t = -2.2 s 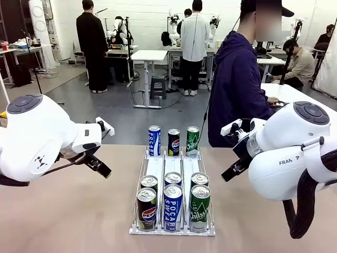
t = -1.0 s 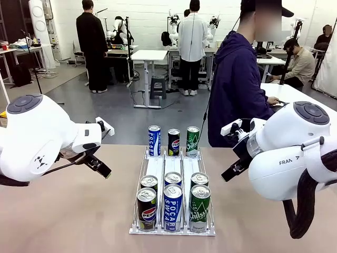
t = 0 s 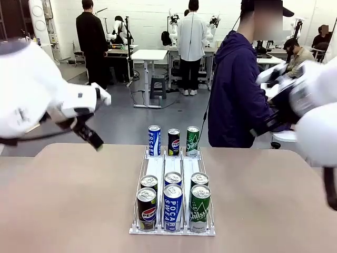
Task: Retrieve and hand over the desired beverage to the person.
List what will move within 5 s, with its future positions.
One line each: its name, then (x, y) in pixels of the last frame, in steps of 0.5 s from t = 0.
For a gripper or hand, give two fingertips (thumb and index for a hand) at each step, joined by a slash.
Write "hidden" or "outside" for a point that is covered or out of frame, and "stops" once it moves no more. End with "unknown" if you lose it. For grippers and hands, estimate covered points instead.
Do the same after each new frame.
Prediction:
black serving tray: (298, 115) (298, 115) (298, 115) (292, 114) (282, 109) (271, 105) (259, 107) (231, 108) (197, 106) (183, 105) (179, 105)
hand on the left: outside (308, 122)/(314, 126) (307, 122)/(312, 127) (300, 121)/(303, 125) (287, 115)/(289, 119) (269, 110)/(270, 114) (247, 108)/(244, 112) (208, 104)/(204, 109) (165, 100)/(162, 105) (146, 98)/(144, 103) (140, 96)/(135, 101)
hand on the right: (276, 102)/(280, 100) (276, 102)/(280, 100) (276, 102)/(279, 100) (270, 100)/(274, 100) (263, 95)/(266, 96) (261, 92)/(264, 93) (260, 94)/(265, 97) (244, 100)/(249, 102) (223, 101)/(226, 106) (219, 100)/(220, 108) (222, 99)/(221, 109)
robot's left gripper: (99, 146)/(82, 132) (91, 100)/(72, 86) (87, 112)/(73, 104) (12, 80)/(9, 91) outside outside stops
robot's right gripper: (279, 119)/(257, 131) (321, 99)/(293, 115) (320, 106)/(298, 116) outside outside outside stops

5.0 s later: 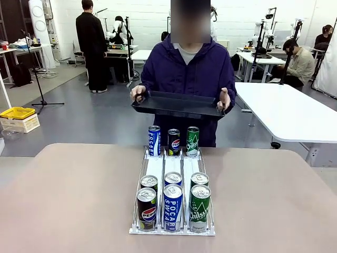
black serving tray: (179, 105) (171, 109) (167, 110) (170, 108) (176, 104) (176, 104) (175, 106) stops
green Chilsung Cider can: (192, 141) (192, 141) (192, 141) (192, 141) (192, 141) (192, 141) (192, 141) (192, 141) (193, 133) (194, 124) (195, 109)
hand on the left: (140, 96)/(135, 101) (128, 101)/(124, 106) (124, 102)/(120, 108) (128, 101)/(124, 106) (137, 96)/(133, 102) (140, 98)/(136, 103) (139, 101)/(136, 107) (138, 103)/(134, 108) stops
hand on the right: (222, 99)/(221, 109) (213, 100)/(212, 111) (210, 100)/(210, 112) (212, 99)/(211, 111) (215, 97)/(214, 107) (214, 98)/(215, 106) (210, 102)/(215, 110) (189, 120)/(201, 127) (190, 114)/(200, 121) (192, 109)/(200, 116) (193, 92)/(200, 98)

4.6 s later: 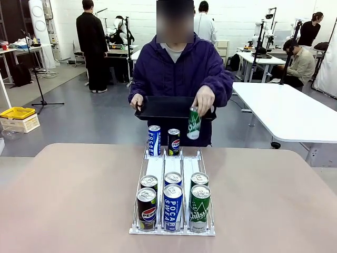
green Chilsung Cider can: (194, 123) (195, 105) (194, 97) (193, 130) (191, 140) stops
hand on the right: (193, 108)/(200, 114) (193, 88)/(200, 94) (193, 78)/(200, 85) (190, 115)/(197, 122) (188, 120)/(198, 127) (193, 116)/(202, 123) (200, 112)/(205, 118) (206, 109)/(209, 115) (208, 106)/(213, 113) (211, 104)/(216, 111) (209, 103)/(214, 110)
robot's right gripper: outside outside outside outside outside outside outside (286, 133)/(253, 128) (264, 134)/(230, 127) (263, 135)/(229, 128) (237, 162)/(201, 161)

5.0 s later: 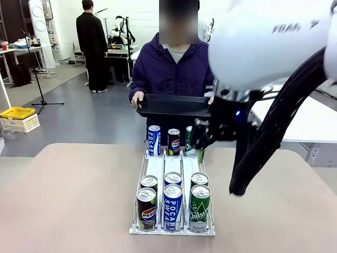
robot's right gripper: (237, 162)/(201, 161) (226, 185)/(191, 181) (226, 184)/(191, 181) (222, 185)/(188, 181) (223, 198)/(190, 194) (222, 203)/(189, 200) (220, 202)/(188, 199) (219, 200)/(187, 197) (218, 200)/(192, 198) (207, 202)/(201, 202) (211, 202)/(196, 202)

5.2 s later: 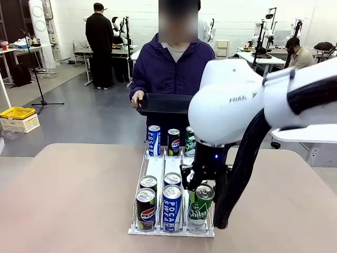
black serving tray: (177, 105) (179, 104) (181, 103) (177, 104) (173, 114) (170, 121) (170, 125) (169, 125) (169, 124) (170, 124) (171, 125)
green Chilsung Cider can: (201, 206) (216, 150) (207, 110) (203, 113) (204, 112) (204, 112) (204, 112) (204, 112) (204, 110) (203, 104) (202, 108)
green Chilsung Cider can: (198, 195) (198, 210) stops
hand on the left: (141, 99)/(136, 105) (142, 97)/(138, 104) (148, 94)/(143, 102) (141, 93)/(136, 102) (129, 101)/(126, 111) (124, 109)/(122, 120) (121, 112)/(120, 124) stops
hand on the right: outside outside (221, 98)/(222, 105) (220, 98)/(218, 107) (221, 105)/(220, 118) (220, 109)/(220, 125) (220, 110)/(220, 128) (220, 110)/(220, 128) (221, 109)/(220, 127) stops
robot's right gripper: (213, 201)/(193, 201) (232, 140)/(207, 139) (220, 100)/(199, 99) (215, 101)/(195, 101) (216, 101)/(196, 101) (216, 101)/(195, 101) (216, 101)/(196, 101) (216, 101)/(196, 101) (216, 100)/(196, 100) (214, 92)/(197, 92) (213, 101)/(198, 100)

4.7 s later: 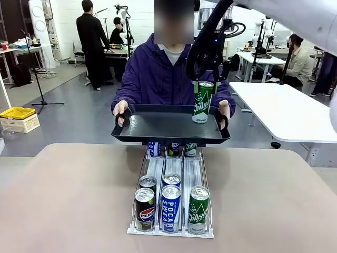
black serving tray: (171, 124) (172, 125) (173, 125) (173, 122) (174, 115) (175, 103) (175, 105) (175, 111) stops
green Chilsung Cider can: (203, 102) (201, 112) (202, 118) (201, 116) (201, 108) (199, 94) (196, 98) (195, 105) stops
hand on the left: (122, 112)/(121, 124) (123, 112)/(122, 124) (125, 112)/(123, 125) (125, 110)/(124, 122) (128, 104)/(127, 115) (133, 94)/(133, 103) (137, 97)/(136, 105) (139, 103)/(137, 111) (147, 99)/(148, 103) (164, 115)/(173, 115) (169, 128)/(179, 129)
hand on the right: (222, 108)/(222, 127) (222, 109)/(223, 128) (222, 110)/(223, 129) (221, 107)/(222, 126) (220, 101)/(221, 118) (217, 94)/(218, 105) (211, 98)/(216, 108) (210, 105)/(214, 114) stops
robot's right gripper: (213, 94)/(197, 94) (211, 104)/(196, 104) (212, 107)/(196, 108) (216, 103)/(192, 103) (224, 82)/(198, 81) (276, 39)/(248, 37) (294, 94)/(271, 90) (296, 127)/(271, 125) (296, 126)/(272, 123) outside/(328, 81) outside

